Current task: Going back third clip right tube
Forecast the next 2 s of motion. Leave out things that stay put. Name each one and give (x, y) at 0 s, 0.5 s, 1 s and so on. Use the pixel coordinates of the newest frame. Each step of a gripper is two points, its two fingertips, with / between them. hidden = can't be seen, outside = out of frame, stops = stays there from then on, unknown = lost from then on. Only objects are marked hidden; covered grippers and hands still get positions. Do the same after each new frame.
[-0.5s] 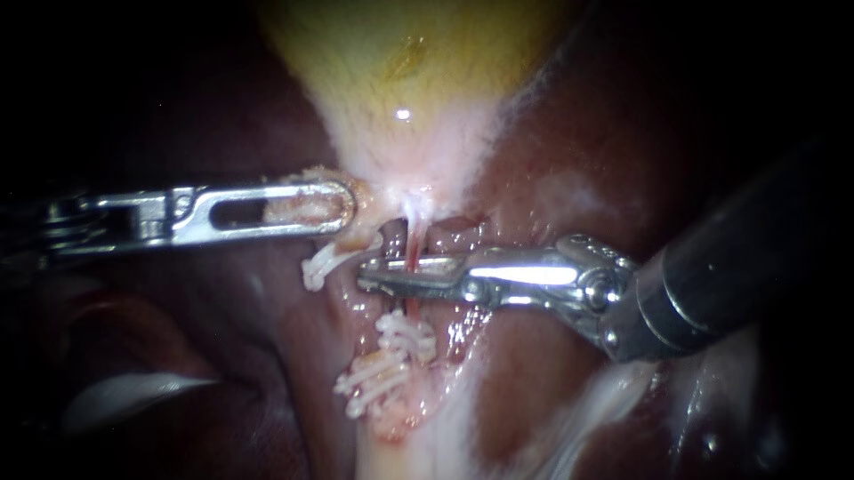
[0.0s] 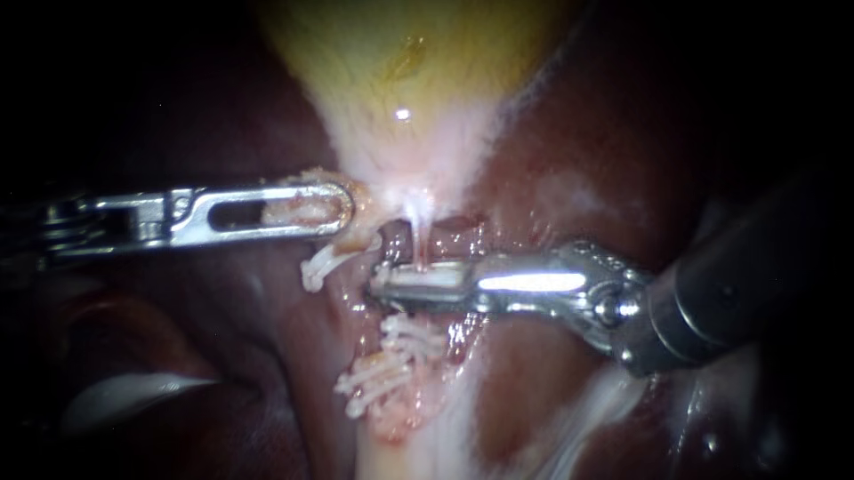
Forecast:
left gripper: (354, 207)/(348, 211) (352, 207)/(347, 211) (351, 208)/(345, 212) (353, 207)/(348, 211) (371, 200)/(366, 205)
right gripper: (375, 273)/(368, 291) (398, 259)/(377, 314) (453, 233)/(447, 305) (514, 218)/(514, 303) (522, 225)/(523, 313)

